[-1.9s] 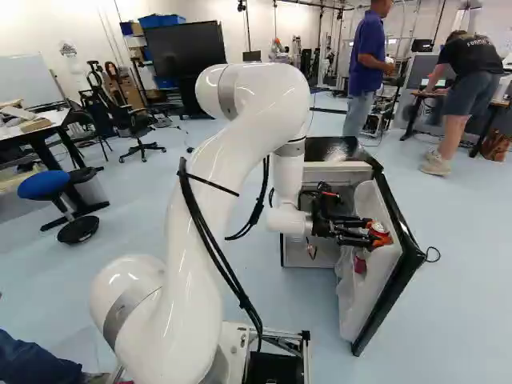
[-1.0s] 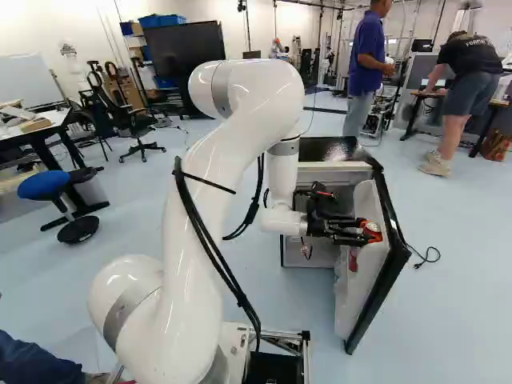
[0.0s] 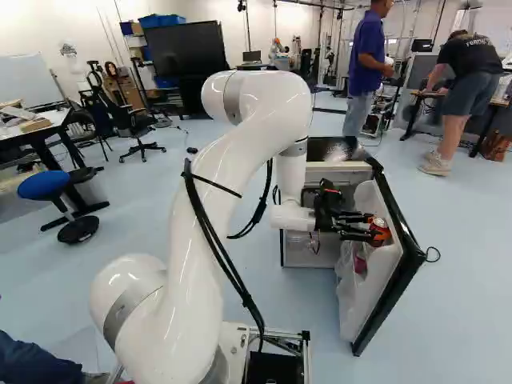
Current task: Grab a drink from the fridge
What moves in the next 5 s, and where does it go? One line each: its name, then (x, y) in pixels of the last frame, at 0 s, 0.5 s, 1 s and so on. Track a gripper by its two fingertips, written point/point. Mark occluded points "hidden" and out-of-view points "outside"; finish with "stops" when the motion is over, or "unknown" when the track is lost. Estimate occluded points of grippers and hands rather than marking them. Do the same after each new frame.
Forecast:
red soda can: (378, 230) (369, 226) (360, 222) (349, 216) (341, 212) (335, 209) (335, 207) (333, 205) (329, 203) (327, 200) (325, 191)
black mini fridge door: (378, 256) (372, 254) (364, 252) (352, 247) (345, 244) stops
black two-finger gripper: (384, 220)/(390, 235) (375, 216)/(380, 231) (366, 213)/(369, 226) (354, 208)/(357, 221) (346, 205)/(348, 217) (340, 202)/(342, 214) (340, 201)/(342, 213) (338, 198)/(340, 210) (334, 197)/(336, 210) (331, 193)/(334, 205) (329, 185)/(332, 195)

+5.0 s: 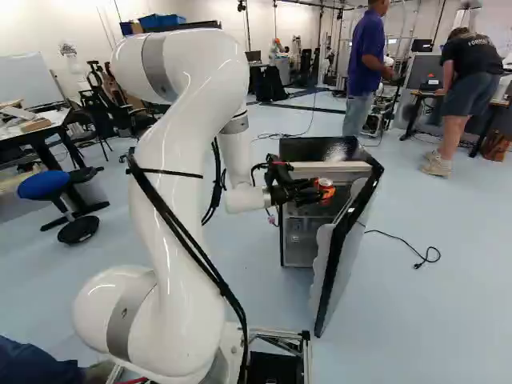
red soda can: (325, 191) (320, 179) (315, 170) (309, 164) (301, 158) (293, 153) (288, 150) (291, 149) (300, 149) stops
black two-finger gripper: (329, 185)/(332, 195) (325, 172)/(329, 183) (319, 164)/(324, 174) (312, 158)/(317, 167) (301, 153)/(309, 160) (291, 148)/(302, 153) (283, 144)/(296, 148) (286, 143)/(300, 146) (294, 144)/(308, 147) (294, 145)/(311, 148) (289, 143)/(317, 149)

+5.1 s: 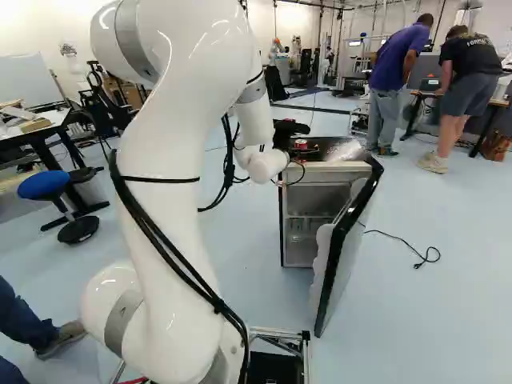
black two-finger gripper: (288, 143)/(318, 149) (290, 141)/(322, 146) (301, 138)/(331, 144) (325, 137)/(346, 143) (352, 141)/(363, 150) (368, 153)/(376, 160) (384, 165)/(388, 170) (394, 177)/(396, 183) (399, 190)/(398, 196) (413, 202)/(410, 208) (432, 219)/(427, 225)

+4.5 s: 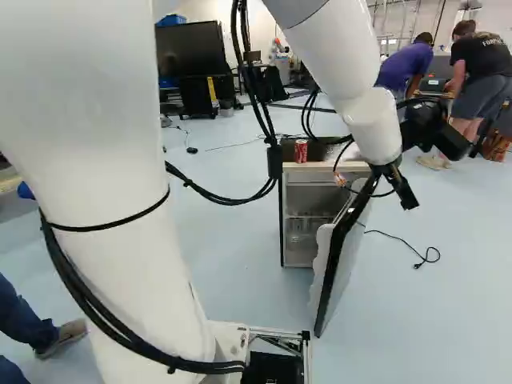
black mini fridge door: (344, 245) (344, 245) (344, 245) (344, 245) (344, 245) (344, 245) (337, 240) (332, 235) (329, 232) stops
black two-finger gripper: (413, 202)/(410, 208) (432, 219)/(427, 225) (430, 230)/(425, 235) (426, 238)/(421, 244) (421, 248)/(415, 253) (410, 254)/(403, 259) (394, 253)/(388, 258) (380, 250)/(374, 255) (368, 243)/(364, 248) (359, 236)/(355, 242) (348, 231)/(345, 236)

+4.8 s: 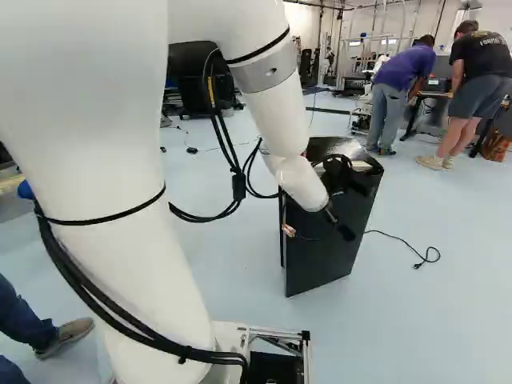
black mini fridge door: (327, 228) (327, 228) (327, 228) (326, 222) (326, 219) stops
black two-finger gripper: (352, 234)/(349, 239) (341, 226)/(338, 232) (330, 218)/(327, 224) (317, 206)/(314, 212) (310, 196)/(306, 202) (306, 189)/(303, 194) (305, 191)/(302, 196) (304, 194)/(302, 201) (303, 180)/(308, 189) (295, 163)/(310, 171) (288, 152)/(311, 159)

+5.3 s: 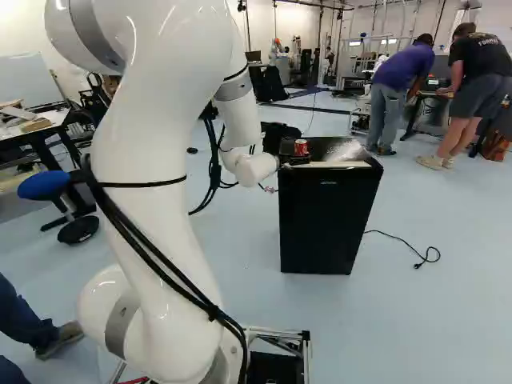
red soda can: (301, 151) (301, 151) (299, 150) (296, 147) (295, 141) (294, 138) (292, 138) (279, 146) (266, 154) (252, 163) (242, 176)
black two-finger gripper: (285, 152)/(310, 158) (286, 148)/(312, 153) (288, 146)/(309, 150) (290, 145)/(305, 147) (289, 138)/(304, 141) (287, 135)/(303, 138) (286, 135)/(302, 138) (273, 143)/(290, 146) (259, 152)/(277, 155) (246, 161)/(263, 164) (235, 173)/(254, 176)

